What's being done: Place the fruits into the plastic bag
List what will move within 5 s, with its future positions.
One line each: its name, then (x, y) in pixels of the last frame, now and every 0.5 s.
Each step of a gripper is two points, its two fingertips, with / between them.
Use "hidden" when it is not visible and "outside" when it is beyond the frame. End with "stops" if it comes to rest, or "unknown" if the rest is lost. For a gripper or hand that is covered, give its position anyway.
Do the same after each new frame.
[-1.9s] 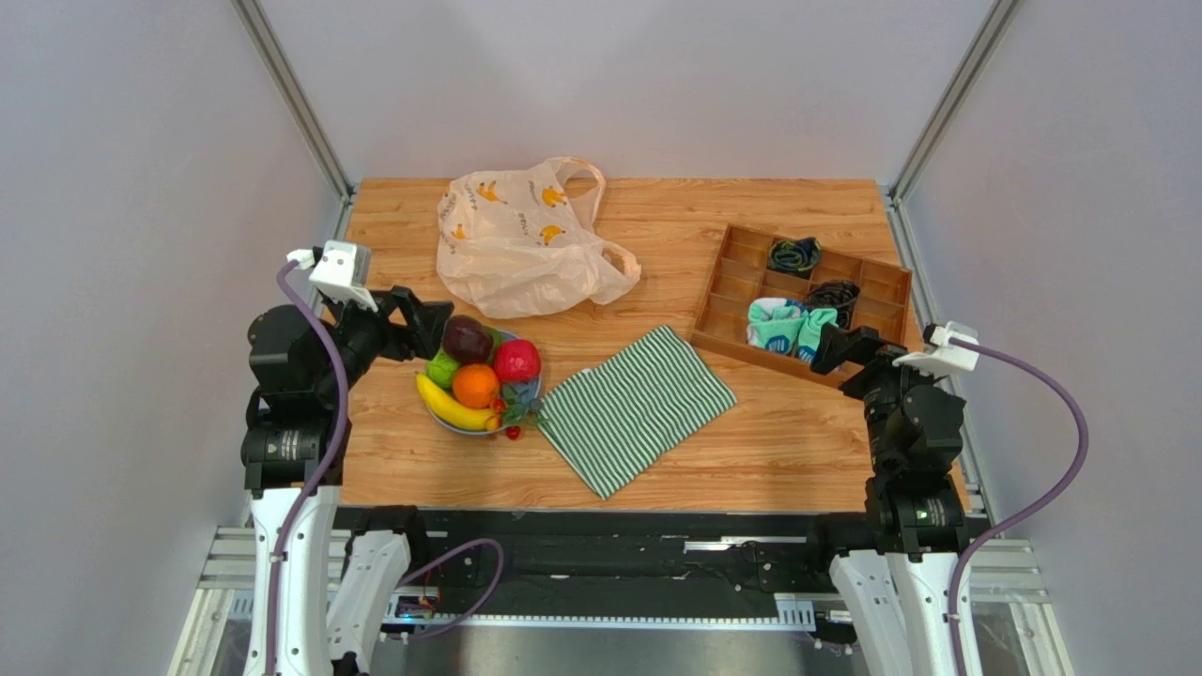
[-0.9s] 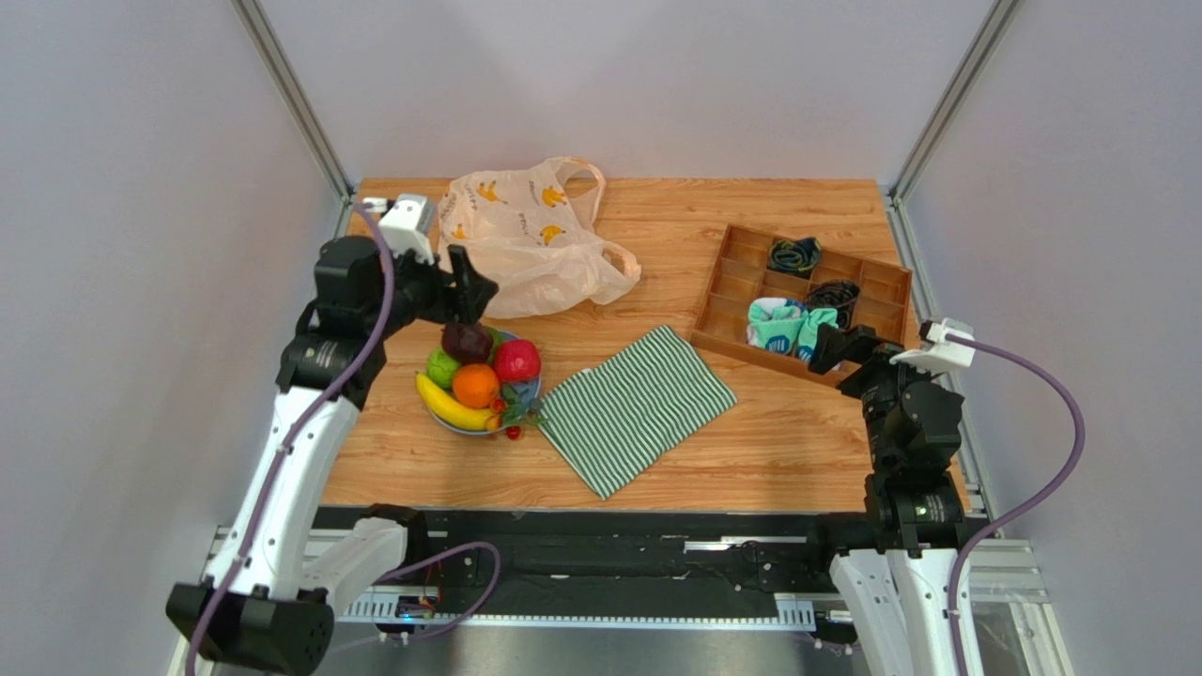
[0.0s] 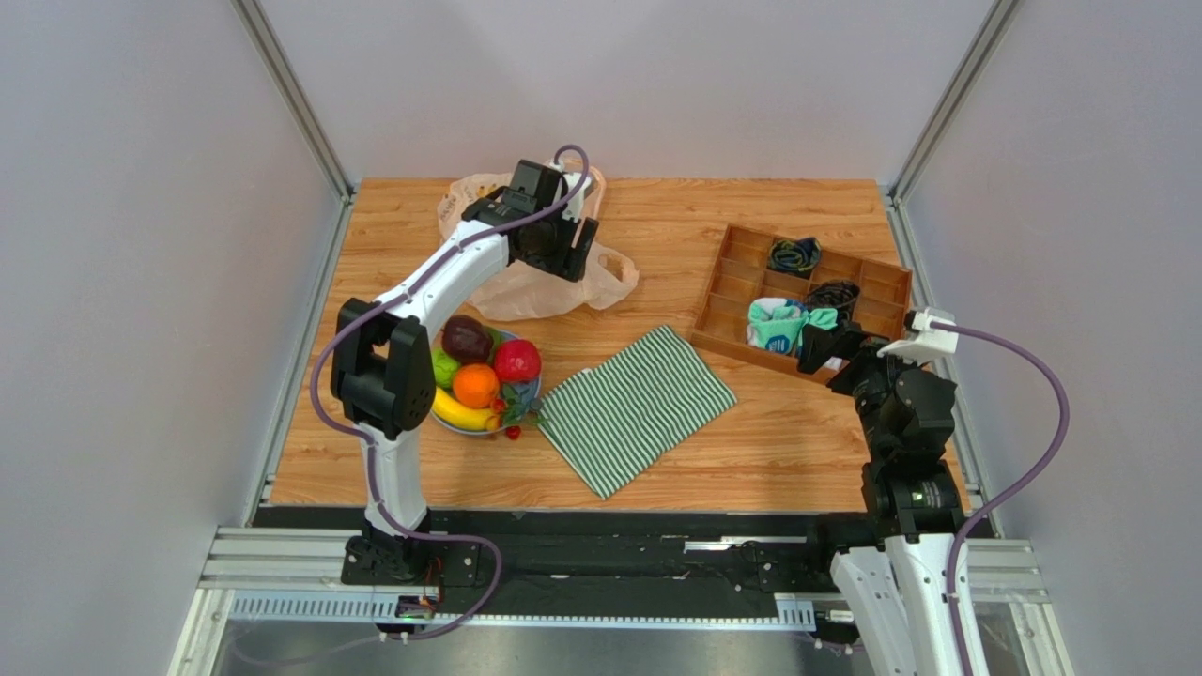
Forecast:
translucent plastic bag: (532, 244) (530, 244) (555, 255) (583, 285) (588, 319) (588, 332) (588, 332) (599, 306) (614, 289) stops
robot's left gripper: (551, 263)/(583, 276) (556, 271)/(568, 276) (574, 282)/(574, 282) (544, 250)/(544, 250) (546, 262)/(546, 262) (544, 259)/(544, 259) (545, 257)/(545, 257) (487, 210)/(530, 243) (472, 217)/(520, 246) (549, 308)/(583, 334) (550, 321)/(582, 343)
robot's right gripper: (807, 326)/(861, 340) (803, 327)/(856, 340) (793, 326)/(845, 336) (752, 300)/(795, 303) (692, 332)/(727, 336) (678, 389)/(713, 396) (663, 401)/(686, 408) (677, 330)/(677, 330) (705, 300)/(705, 300) (698, 304)/(698, 304) (695, 304)/(695, 304)

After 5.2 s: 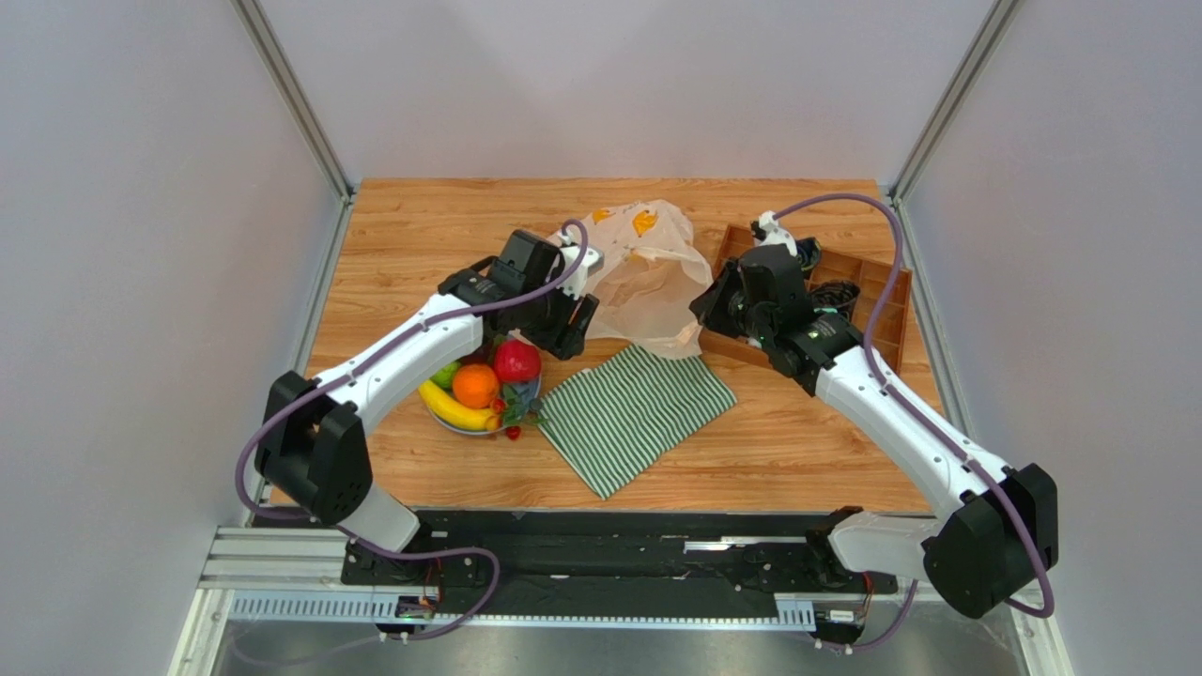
translucent plastic bag: (622, 284) (618, 297) (605, 276) (594, 271) (562, 272) stops
red apple: (516, 362) (516, 362) (516, 362) (516, 362) (516, 362) (516, 362) (516, 362) (516, 362) (516, 362) (519, 355) (538, 321)
robot's left gripper: (557, 334)/(583, 351) (575, 293)/(575, 293) (554, 284)/(554, 284) (548, 272)/(548, 272) (526, 240)/(526, 240) (519, 251)/(519, 251) stops
robot's right gripper: (694, 305)/(694, 305) (700, 305)/(700, 305) (695, 300)/(703, 301) (672, 294)/(714, 294) (555, 322)/(598, 304) (502, 360)/(542, 342) (504, 361)/(546, 347) (502, 360)/(543, 347) (502, 362)/(538, 352) (506, 358)/(541, 348) (523, 330)/(561, 319)

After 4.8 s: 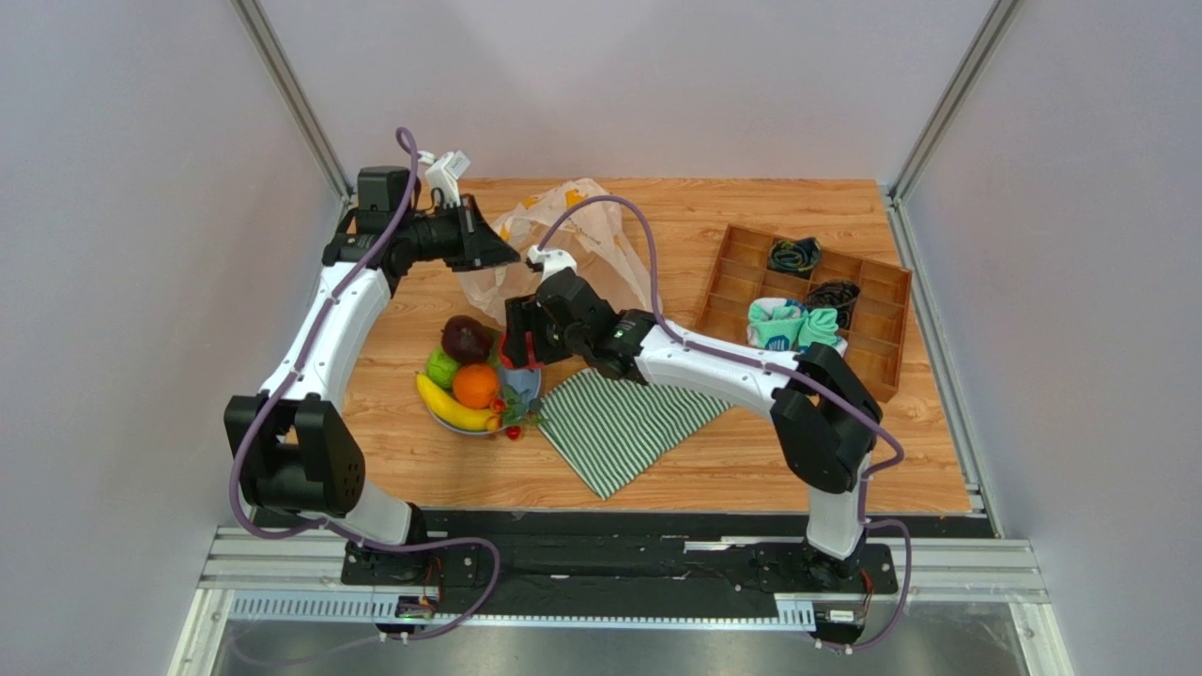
red apple: (522, 347) (554, 295) (557, 288) (559, 293) (560, 300) (560, 299) (560, 299) (562, 300) (579, 302) (589, 302) (594, 303)
robot's left gripper: (518, 256)/(518, 256) (522, 256)/(522, 256) (540, 259)/(540, 259) (551, 260)/(551, 260) (540, 256)/(540, 256) (533, 257)/(533, 257) (532, 260)/(532, 260) (529, 261)/(529, 261) (506, 214)/(506, 214) (504, 235)/(506, 234) (448, 220)/(487, 224)
robot's right gripper: (508, 348)/(544, 337) (544, 297)/(583, 288) (557, 280)/(596, 278) (542, 274)/(588, 274) (554, 301)/(598, 296) (601, 308)/(648, 302) (651, 321)/(696, 319) (663, 332)/(663, 332) (675, 242)/(675, 242) (665, 279)/(665, 279) (688, 275)/(688, 275)

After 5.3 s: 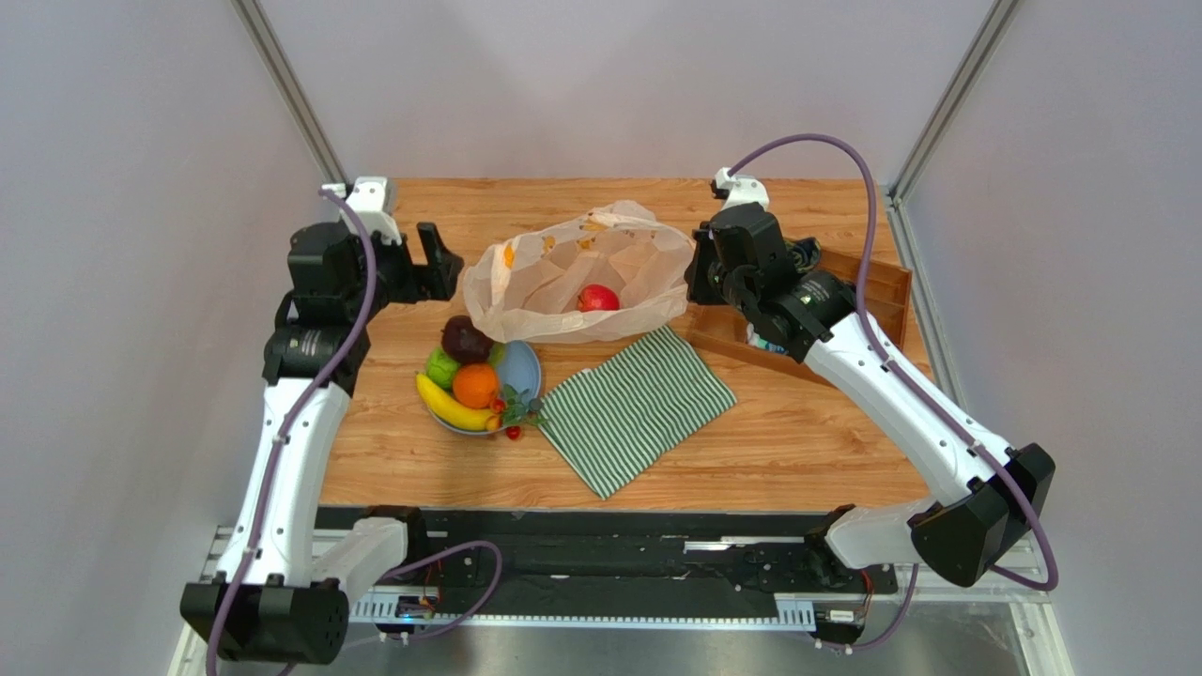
dark purple fruit: (466, 340) (466, 340) (466, 340) (466, 340) (466, 340) (466, 340) (462, 338) (431, 305) (523, 256) (588, 280) (581, 273)
robot's left gripper: (408, 257)/(460, 259) (400, 331)/(449, 318) (425, 338)/(466, 320) (434, 345)/(472, 323) (438, 347)/(475, 324) (443, 347)/(476, 327) (441, 345)/(473, 326) (401, 314)/(438, 297) (491, 246)/(536, 257) (567, 270)/(611, 284) (559, 261)/(601, 273)

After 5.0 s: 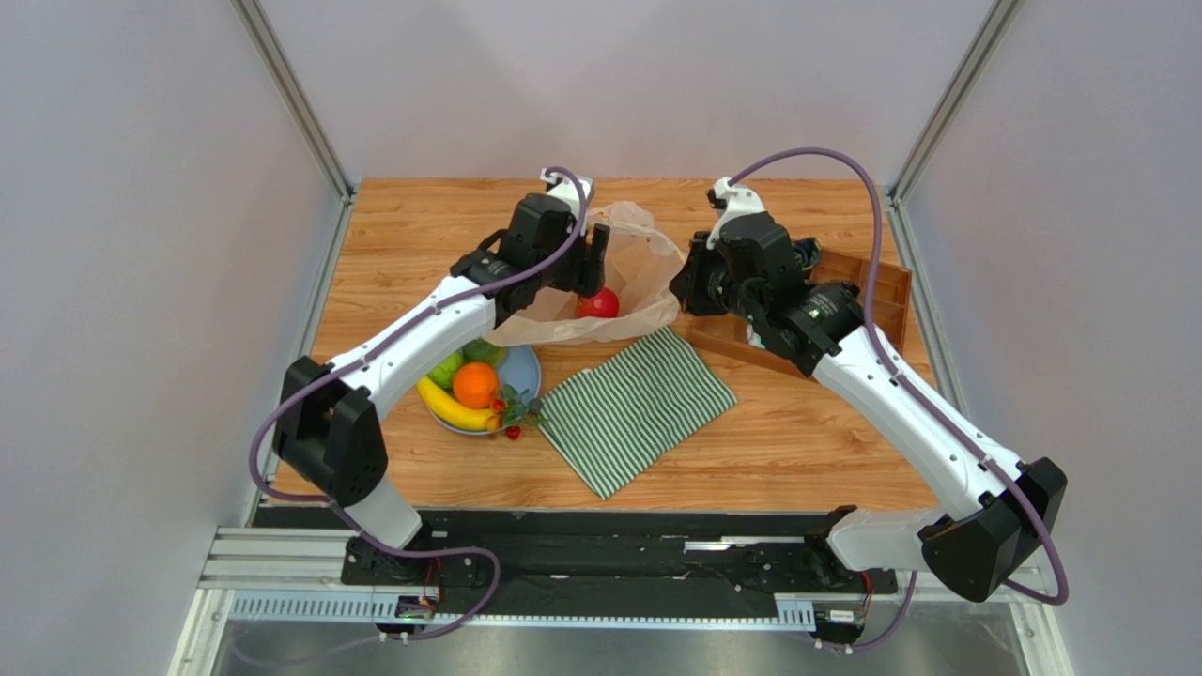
dark purple fruit: (580, 272) (580, 296) (569, 313) stops
robot's left gripper: (560, 261)/(602, 272) (562, 286)/(605, 300) (568, 281)/(613, 300) (550, 267)/(593, 301) (391, 318)/(438, 299) (421, 396)/(457, 375) (475, 406)/(509, 402) (510, 398)/(543, 405) (511, 405)/(540, 412) (516, 412)/(537, 417) (524, 417)/(526, 418)

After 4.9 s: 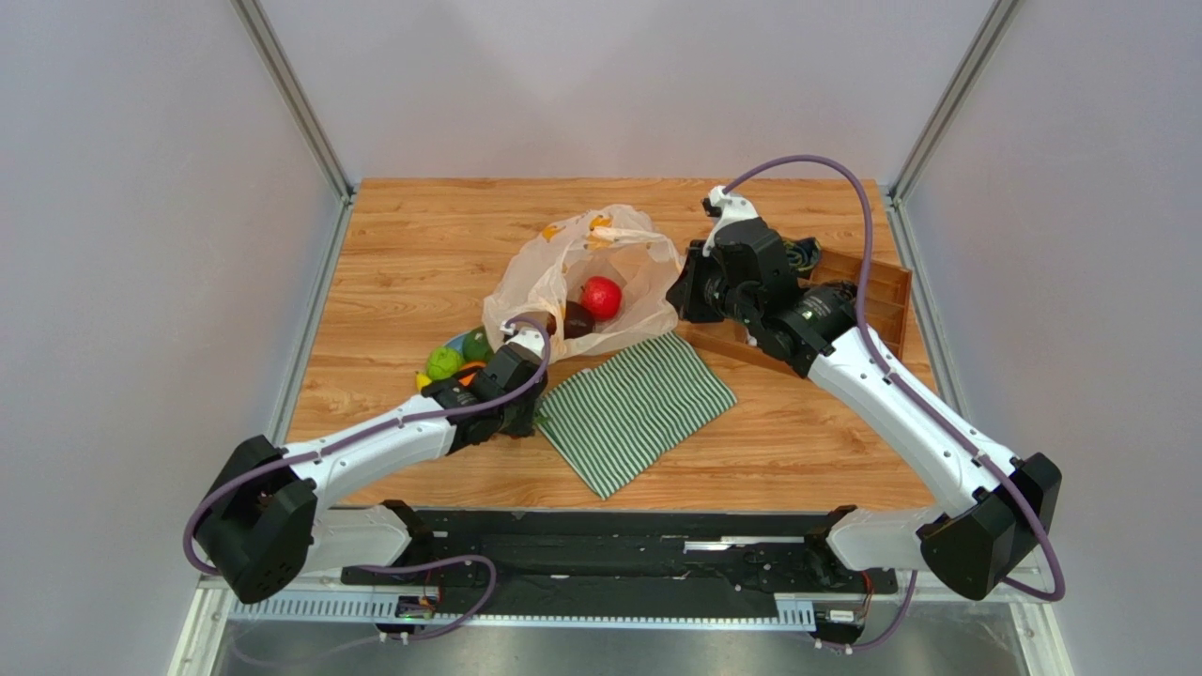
red berry sprig with leaves: (515, 413) (520, 411) (538, 413) (571, 403) (603, 348) (609, 303) (607, 299) (612, 318) stops
robot's left gripper: (521, 416)/(530, 418) (528, 416)/(528, 416) (538, 407)/(538, 407) (577, 413)/(577, 413) (603, 337)/(603, 337) (603, 288)/(603, 288) (610, 287)/(610, 287) (595, 287)/(624, 300) (601, 279)/(633, 298) (535, 295)/(571, 315) (522, 349)/(558, 361)

